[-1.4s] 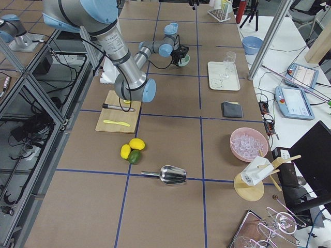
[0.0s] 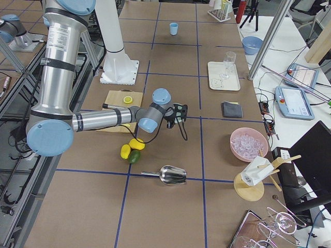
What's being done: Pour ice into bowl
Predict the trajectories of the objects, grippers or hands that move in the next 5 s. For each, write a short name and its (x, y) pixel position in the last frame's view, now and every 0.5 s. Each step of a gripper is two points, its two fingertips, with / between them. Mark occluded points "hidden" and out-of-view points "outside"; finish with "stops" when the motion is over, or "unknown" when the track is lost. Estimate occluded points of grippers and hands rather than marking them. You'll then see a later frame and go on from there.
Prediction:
pale green bowl: (175, 117) (175, 120) (176, 123) stops
robot's left gripper: outside outside outside outside/(194, 0) outside/(192, 1) outside/(190, 1) outside/(189, 1) outside/(189, 1) outside/(190, 1) outside outside
robot's right gripper: (174, 124)/(174, 124) (173, 132)/(173, 133) (176, 133)/(176, 133) (179, 127)/(177, 137) (190, 130)/(186, 145) (192, 149)/(193, 166) (189, 152)/(192, 170) (190, 146)/(193, 165) (191, 146)/(193, 164) (192, 143)/(195, 161) (193, 142)/(195, 160)

